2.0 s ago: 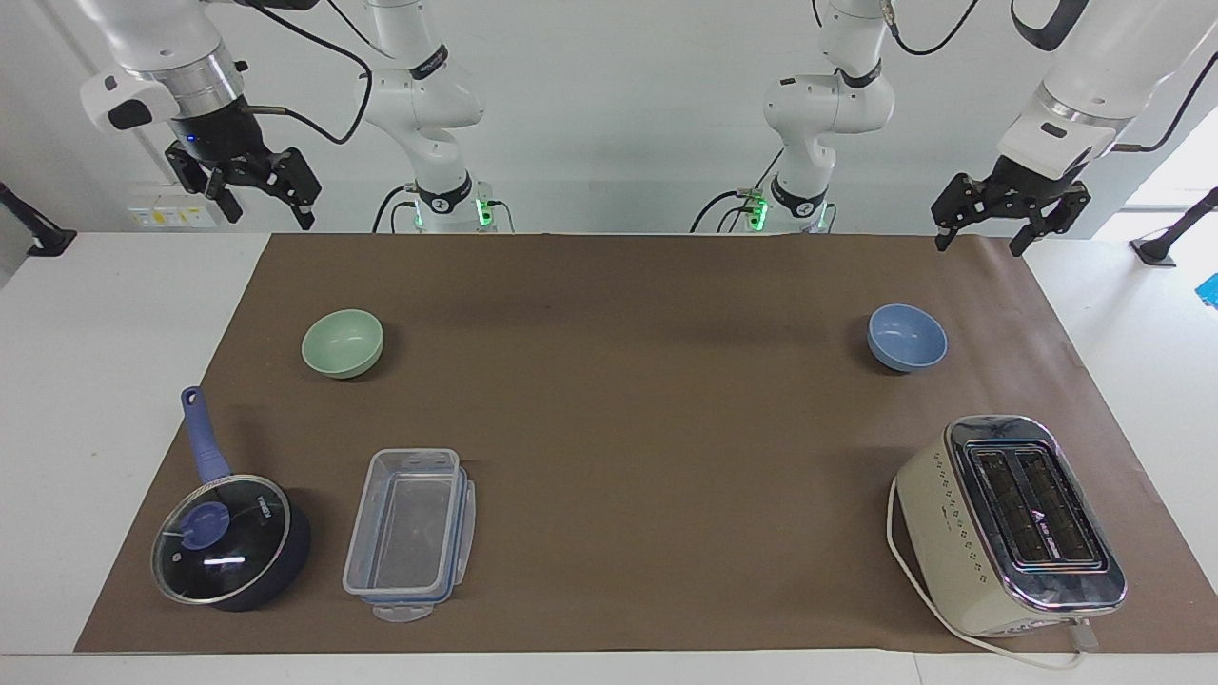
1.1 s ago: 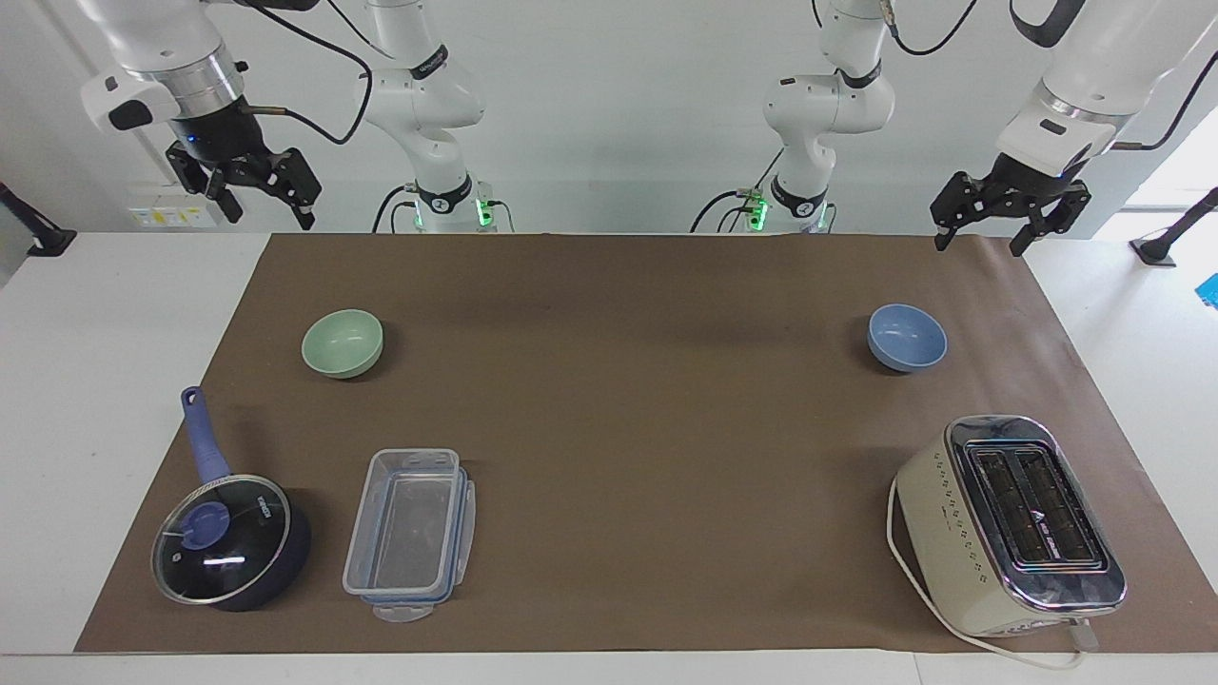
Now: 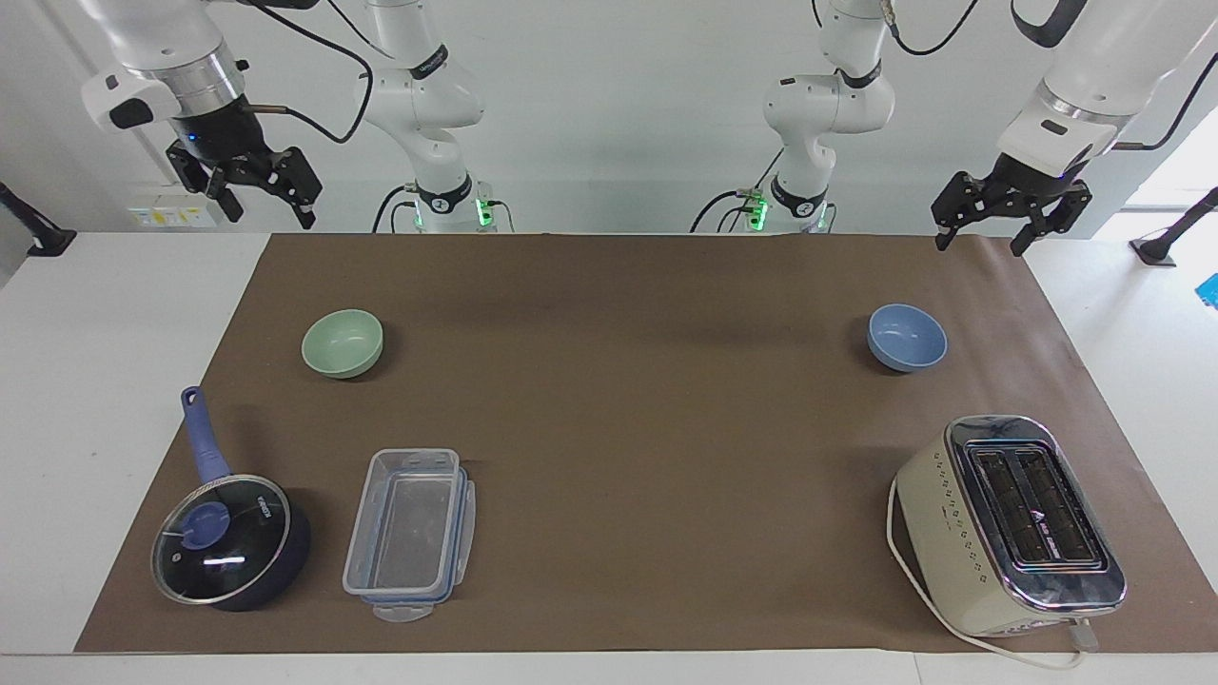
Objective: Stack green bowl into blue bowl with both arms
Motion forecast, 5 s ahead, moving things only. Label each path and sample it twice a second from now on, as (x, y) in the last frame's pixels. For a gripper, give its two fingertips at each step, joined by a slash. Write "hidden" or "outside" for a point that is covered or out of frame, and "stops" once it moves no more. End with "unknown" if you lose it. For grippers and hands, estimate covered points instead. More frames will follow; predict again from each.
blue bowl: (908, 337) (908, 337) (908, 337) (908, 337) (908, 337) (908, 337) (908, 337) (908, 337) (907, 336) (897, 325) (850, 316)
robot's left gripper: (946, 245)/(1016, 250) (945, 245)/(1015, 250) (946, 246)/(1016, 250) (956, 249)/(1025, 252) (980, 278)/(1044, 281) (975, 313)/(1031, 320) (944, 328)/(990, 339) (927, 335)/(970, 345) (925, 341)/(940, 345) (927, 336)/(929, 337) (882, 329)/(885, 330)

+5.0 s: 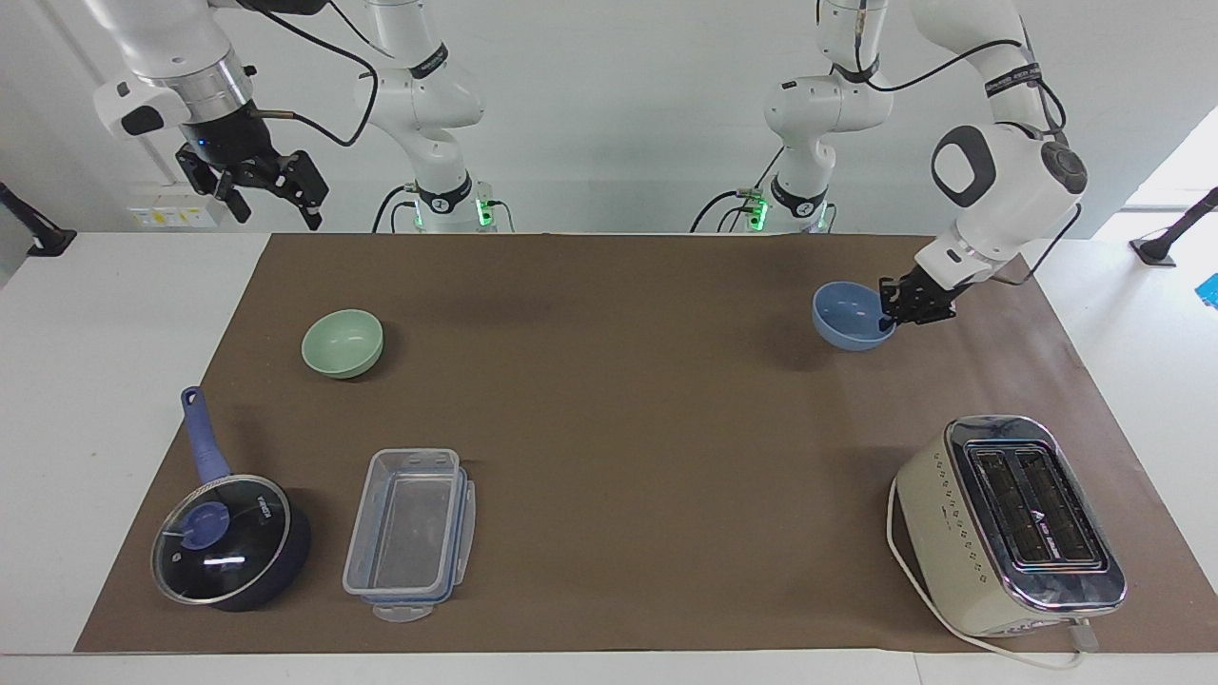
blue bowl: (853, 316) (745, 312) (671, 325) (638, 333) stops
green bowl: (343, 342) (343, 342) (343, 342) (343, 342) (343, 342) (343, 342) (343, 342) (343, 342) (345, 341) (348, 331) (405, 319)
robot's left gripper: (885, 329)/(887, 330) (778, 323)/(780, 323) (683, 331)/(685, 332) (670, 340)/(672, 340) (662, 339)/(681, 341) (704, 329)/(755, 336) (841, 291)/(903, 300) (947, 255)/(1017, 263) stops
robot's right gripper: (247, 218)/(314, 225) (247, 218)/(314, 225) (247, 218)/(314, 225) (247, 218)/(314, 225) (253, 257)/(316, 263) (282, 316)/(340, 319) (284, 345)/(338, 342) (291, 353)/(340, 347) (311, 356)/(320, 355) (302, 340)/(305, 339) (360, 333)/(363, 332)

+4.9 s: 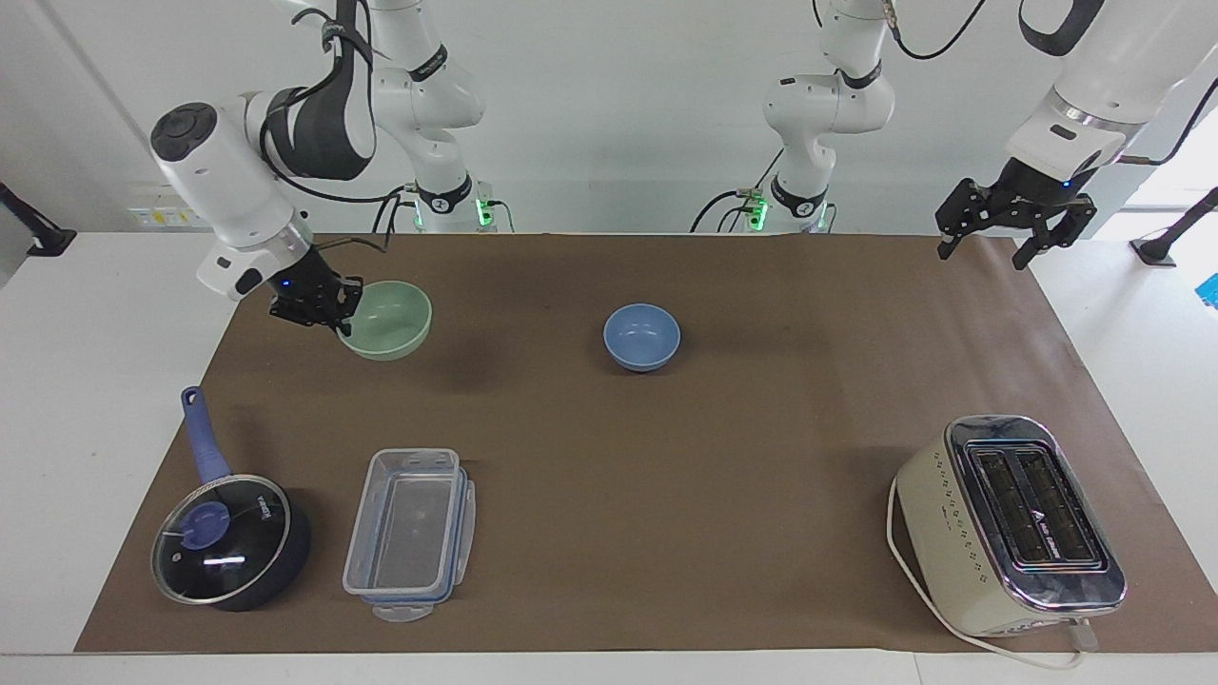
green bowl: (384, 320) (509, 314) (610, 312) (638, 318) (642, 318) (644, 321) stops
robot's right gripper: (342, 333)/(345, 332) (467, 322)/(470, 322) (569, 320)/(572, 320) (599, 325)/(602, 324) (605, 320)/(607, 320) (608, 323)/(611, 323) (609, 331)/(612, 331) (599, 330)/(624, 329) (568, 324)/(621, 321) (482, 322)/(542, 325) (383, 275)/(449, 279)

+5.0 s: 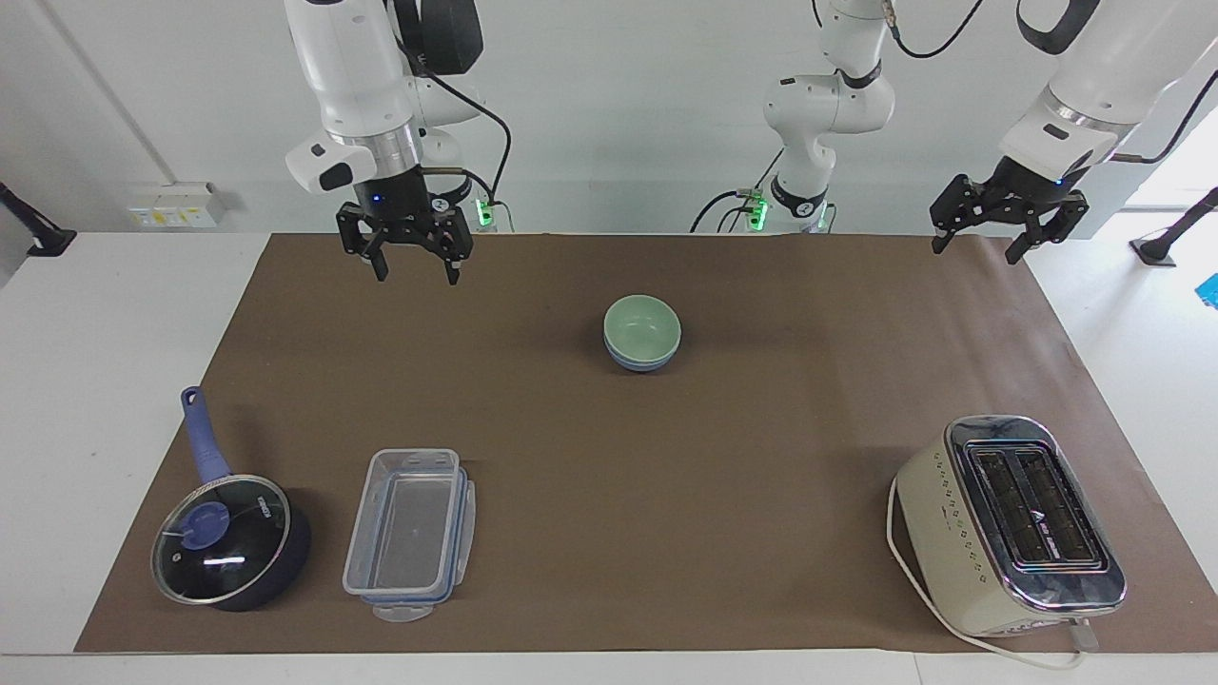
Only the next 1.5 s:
robot's right gripper: (385, 276)/(450, 280) (319, 240)/(388, 246) (271, 214)/(339, 222) (271, 207)/(338, 214)

